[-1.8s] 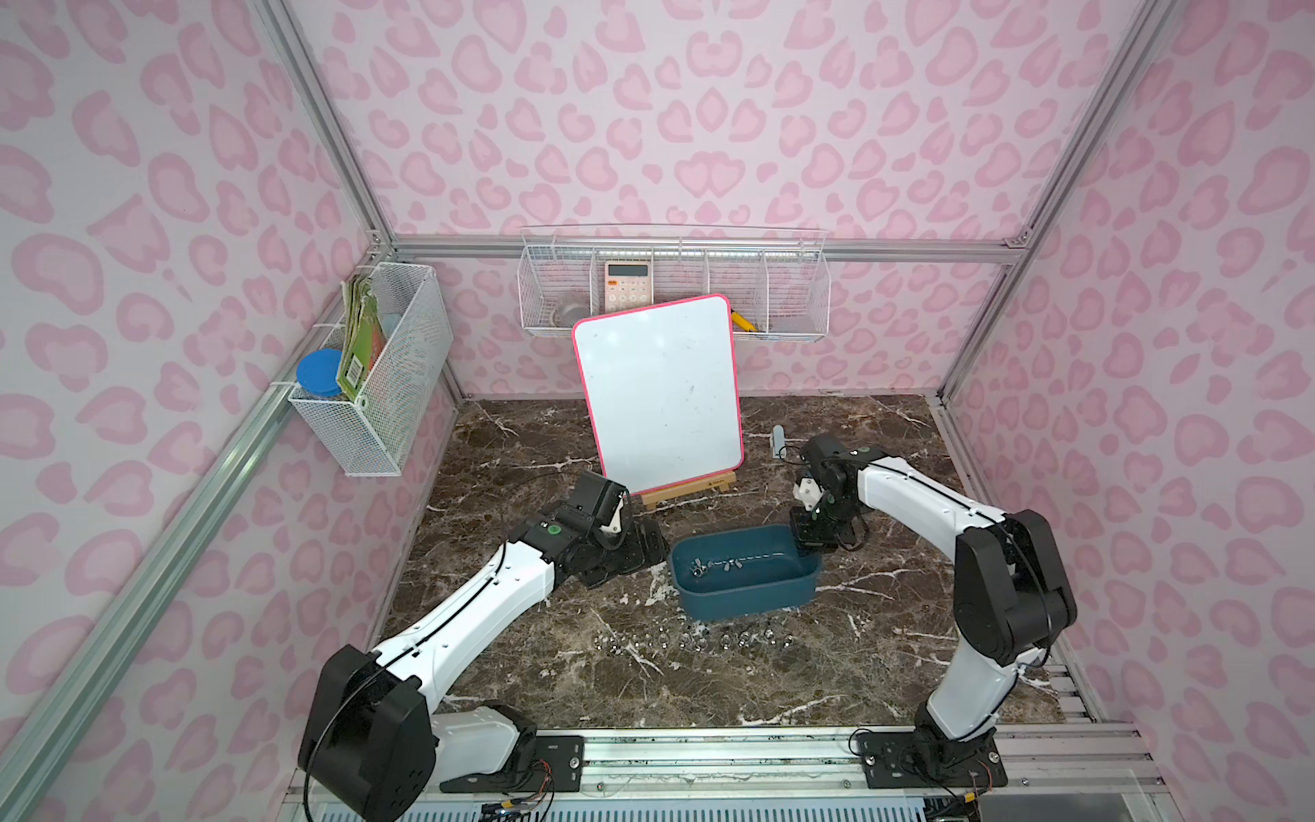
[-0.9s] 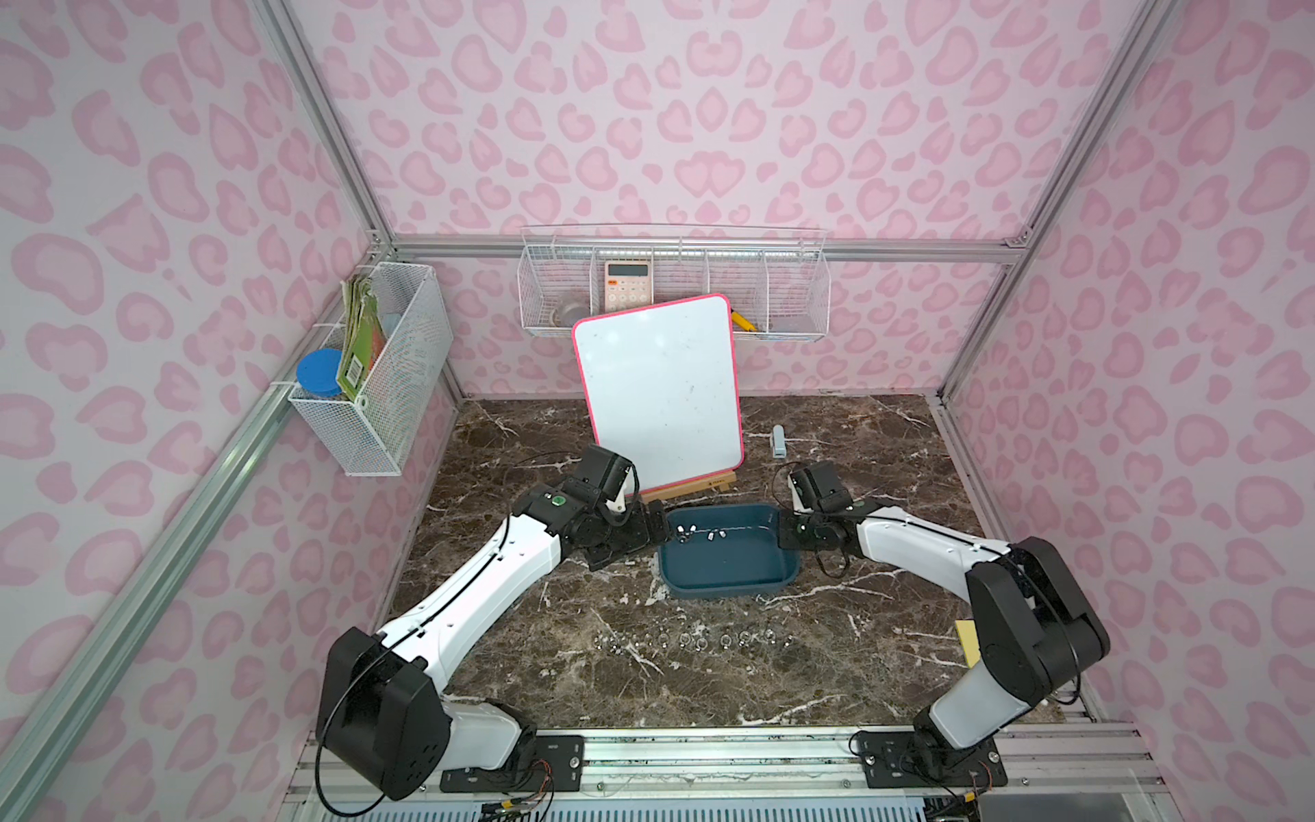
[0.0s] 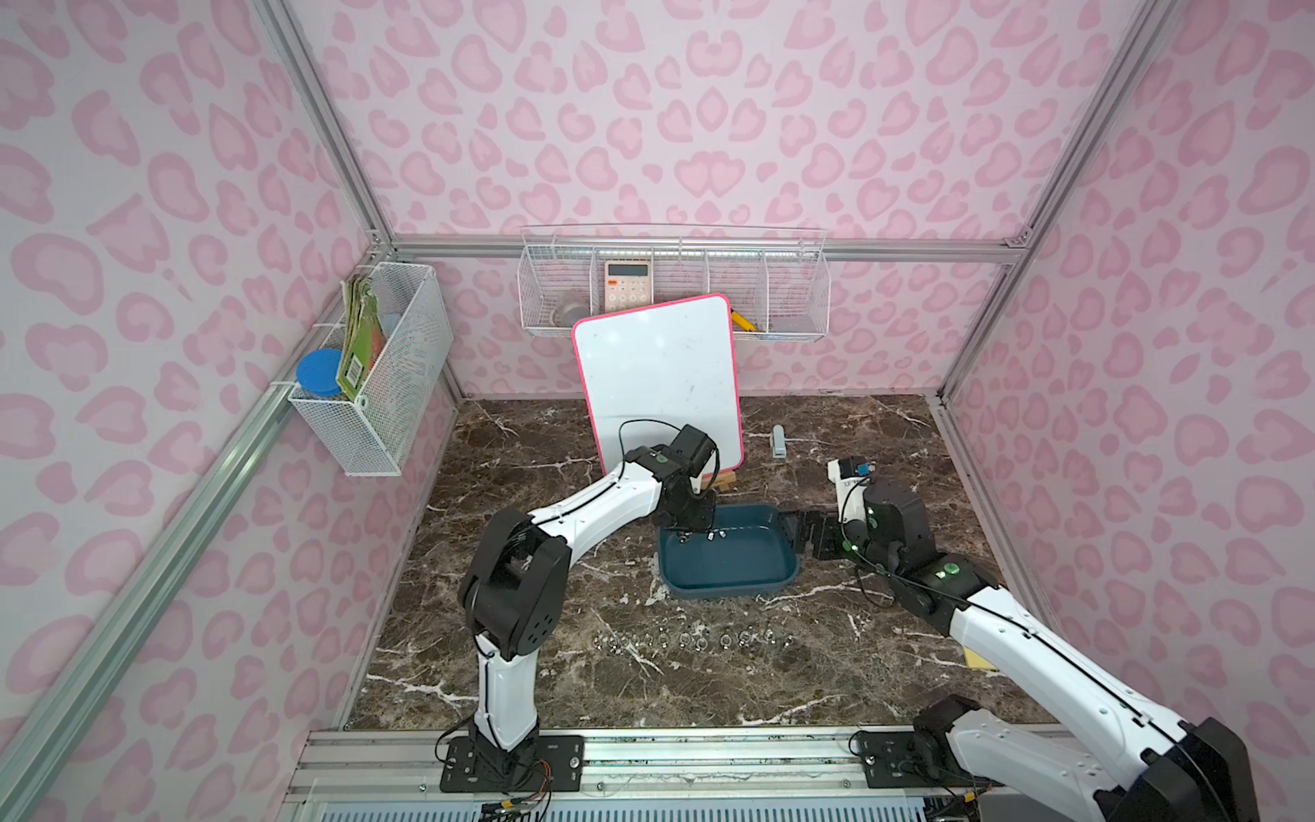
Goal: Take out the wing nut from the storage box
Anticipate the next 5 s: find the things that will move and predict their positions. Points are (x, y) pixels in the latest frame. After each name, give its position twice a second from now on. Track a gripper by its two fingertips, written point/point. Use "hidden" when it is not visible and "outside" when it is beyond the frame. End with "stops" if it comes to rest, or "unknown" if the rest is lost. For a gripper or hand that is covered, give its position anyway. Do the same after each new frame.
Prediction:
small metal wing nut: (717, 534) hidden hidden hidden hidden hidden (750, 536) hidden hidden hidden hidden
robot's left gripper: (690, 525)/(711, 526) (701, 526)/(719, 531) (706, 528)/(723, 533) (712, 528)/(724, 532) (717, 530)/(722, 532) (719, 529)/(722, 530) (733, 531)/(749, 536) (741, 530)/(758, 537) (743, 534)/(754, 539) (747, 534)/(750, 535) (749, 525)/(752, 526)
robot's right gripper: (779, 516)/(823, 515) (795, 519)/(840, 522) (793, 520)/(838, 524) (792, 523)/(837, 526) (791, 525)/(836, 529) (786, 528)/(829, 532) (793, 527)/(837, 532) (804, 528)/(848, 535) (803, 530)/(847, 537) (799, 529)/(843, 537) (790, 516)/(811, 523)

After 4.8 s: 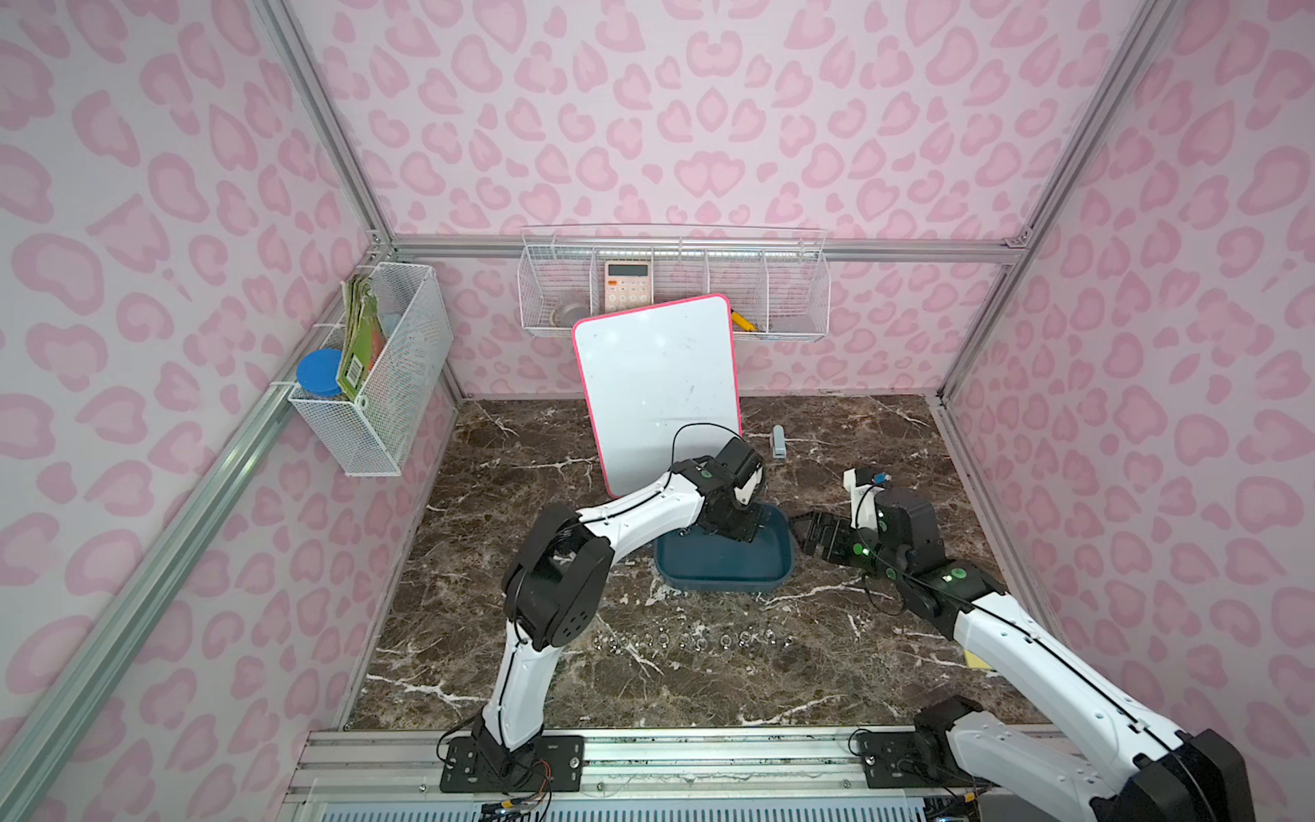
small metal wing nut: hidden (762, 516) (764, 510) (764, 510) (771, 511) (793, 561) (803, 608) (801, 637) stops
robot's left gripper: (747, 530)/(749, 531) (755, 519)/(758, 520) (758, 519)/(761, 520) (759, 519)/(762, 519) (750, 515)/(770, 518) (692, 511)/(736, 508) (667, 511)/(717, 505) (664, 516)/(714, 508) (672, 519)/(707, 513) (678, 529)/(700, 519) (672, 535)/(688, 524)
robot's right gripper: (790, 521)/(830, 530) (779, 511)/(790, 516) (767, 505)/(773, 508) (761, 507)/(764, 508) (767, 506)/(768, 507) (797, 550)/(798, 551) (800, 615)/(802, 615) (802, 627)/(804, 627) (785, 590)/(809, 591) (771, 548)/(818, 547) (782, 539)/(828, 537)

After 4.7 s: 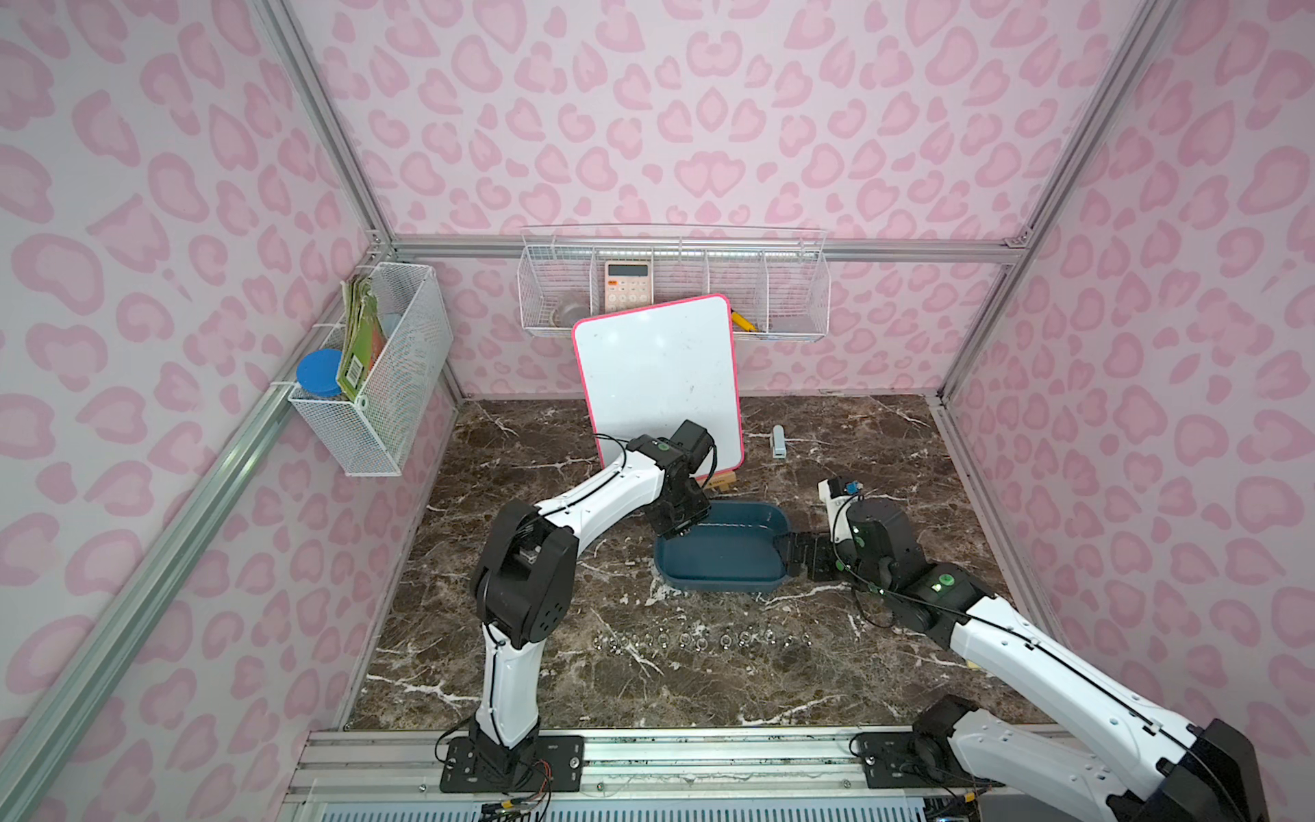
small metal wing nut: (684, 532) hidden hidden hidden hidden (727, 530) (742, 532) (747, 529) (759, 535) (784, 557) (810, 615)
robot's left gripper: (678, 533)/(695, 522) (674, 532)/(689, 521) (671, 539)/(685, 529) (673, 538)/(678, 535) (679, 534)/(682, 533) (718, 533)/(720, 532) (737, 536)/(739, 535) (741, 535)/(744, 534) (735, 535)/(750, 530) (701, 534)/(733, 523) (678, 534)/(720, 520)
robot's right gripper: (775, 540)/(821, 538) (784, 537)/(830, 536) (784, 537)/(830, 536) (784, 538)/(830, 537) (783, 539)/(828, 538) (760, 523)/(782, 523) (739, 511)/(747, 512) (736, 516)/(741, 517) (741, 515)/(742, 515) (785, 543)/(786, 544) (813, 605)/(814, 605)

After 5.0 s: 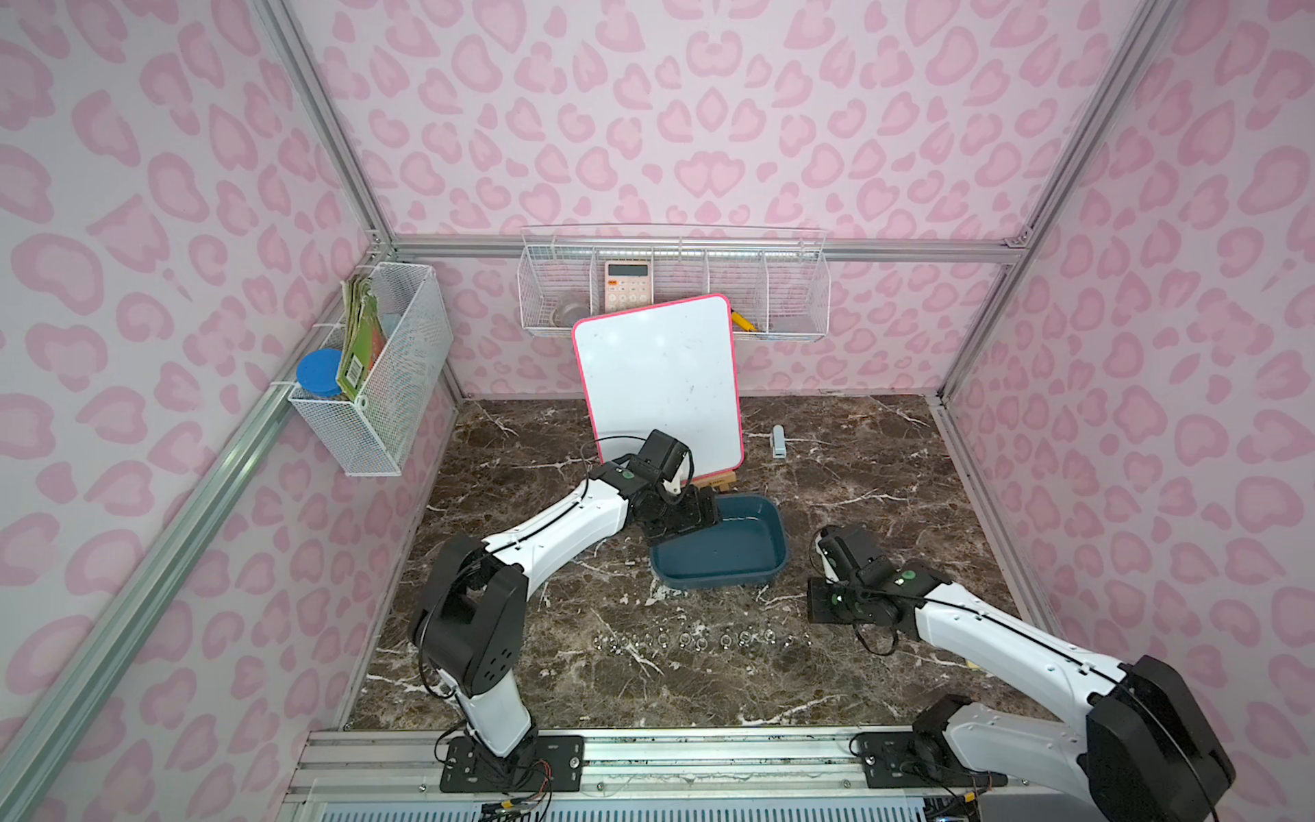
robot's left gripper: (679, 534)/(721, 519) (672, 536)/(718, 520) (672, 536)/(717, 520) (675, 537)/(703, 523) (676, 531)/(692, 518) (673, 535)/(686, 521) (673, 536)/(686, 524) (679, 532)/(682, 529) (690, 529)/(692, 527) (727, 520)/(729, 519) (740, 528)/(742, 527)
robot's right gripper: (812, 602)/(814, 602) (818, 625)/(819, 625) (809, 621)/(823, 622) (801, 568)/(847, 573) (805, 541)/(854, 545) (806, 540)/(854, 544) (806, 541)/(854, 543) (806, 542)/(854, 545) (798, 538)/(843, 540) (761, 529)/(791, 527) (746, 511)/(759, 511)

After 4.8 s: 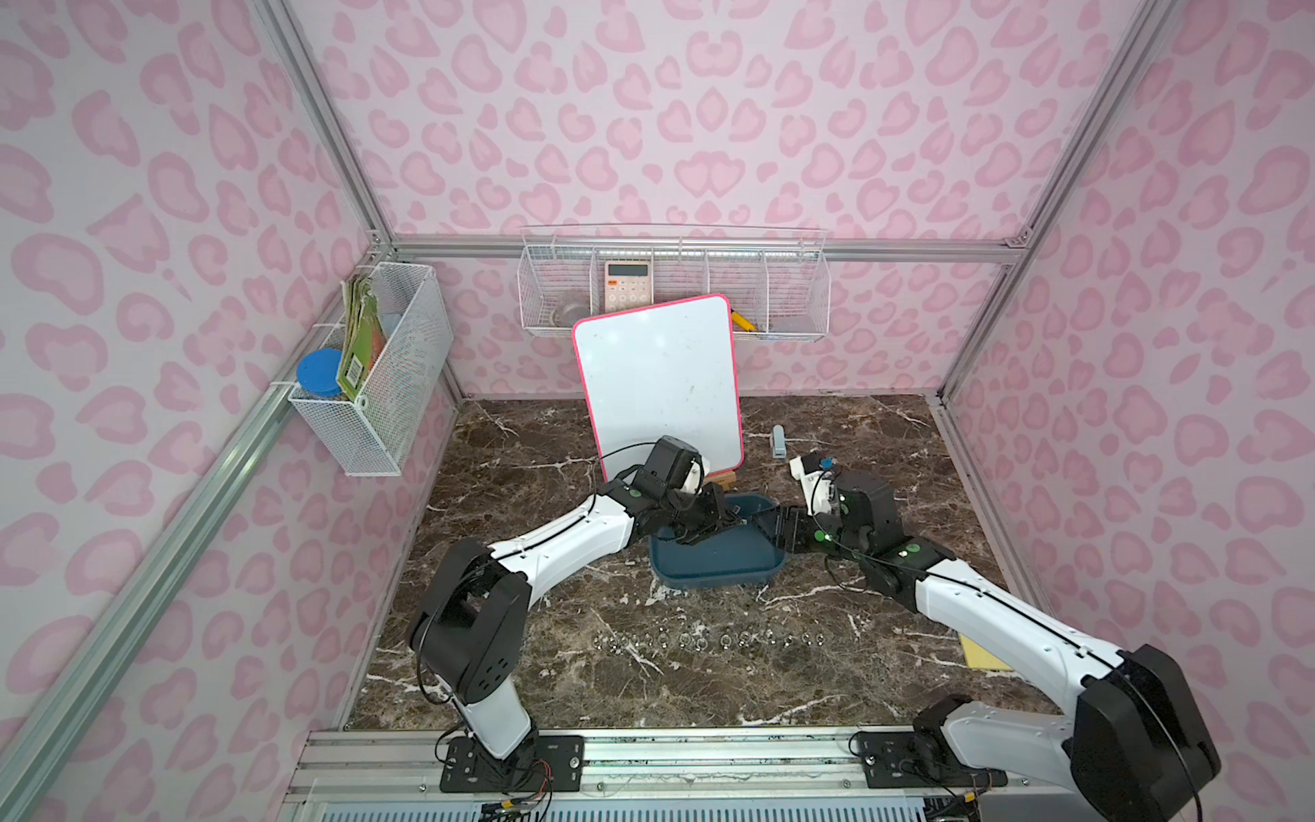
small metal wing nut: (736, 518) (740, 521) (744, 524) (756, 534) (796, 573) (836, 612) (838, 629) (840, 637) stops
robot's left gripper: (737, 523)/(739, 522) (745, 532)/(747, 531) (746, 533)/(748, 532) (732, 535)/(755, 524) (671, 522)/(713, 501) (634, 524)/(678, 501) (629, 526)/(673, 503) (627, 525)/(671, 502) (537, 530)/(587, 502) (453, 553)/(504, 527) (461, 533)/(510, 511)
robot's right gripper: (752, 517)/(770, 517) (742, 508)/(753, 508) (740, 515)/(745, 515) (750, 512)/(751, 512) (816, 547)/(818, 548) (838, 602)/(840, 602) (837, 623)/(839, 623) (833, 614)/(852, 621) (846, 530)/(896, 547) (866, 519)/(921, 528) (883, 496)/(939, 505)

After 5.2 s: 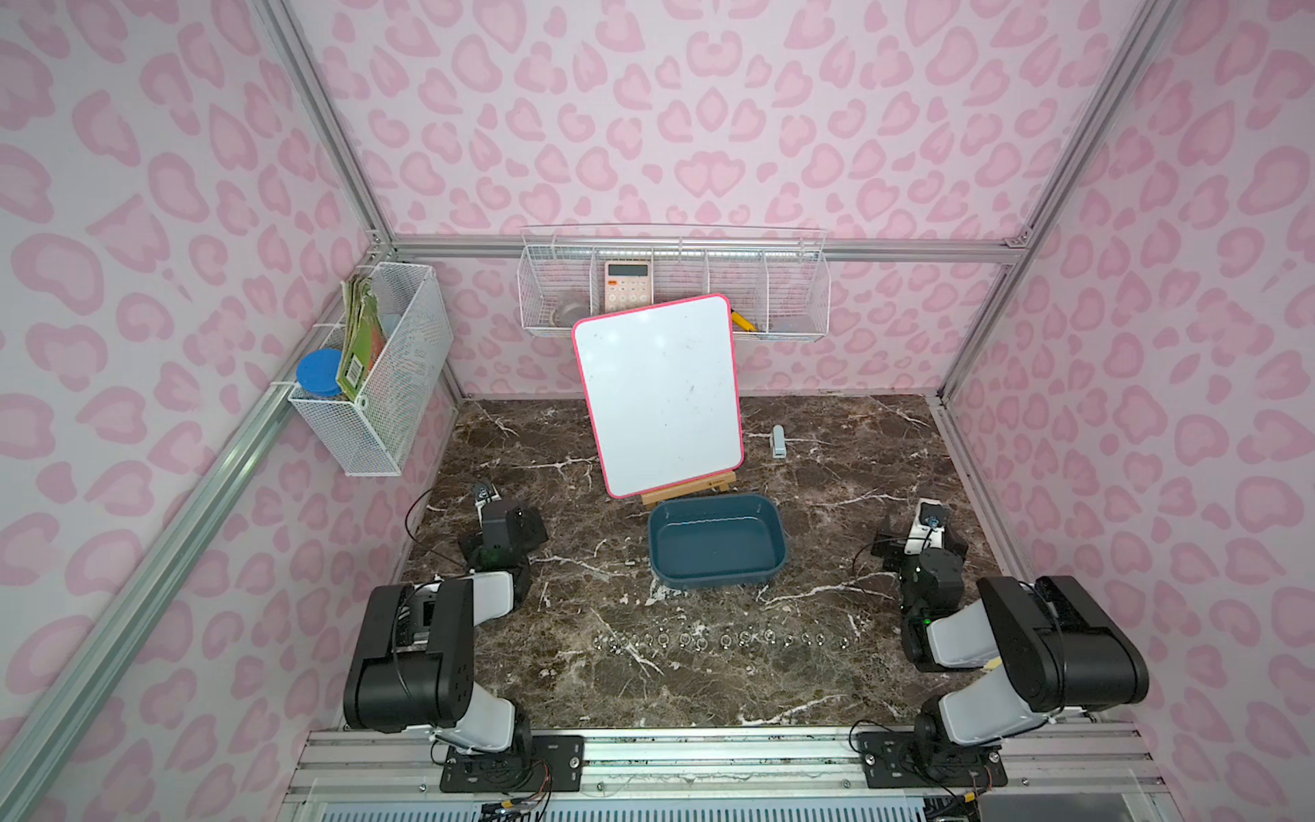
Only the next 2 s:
robot's right gripper: (887, 516)/(943, 525) (882, 498)/(938, 505) (882, 498)/(937, 505) (877, 501)/(930, 500) (865, 502)/(916, 498)

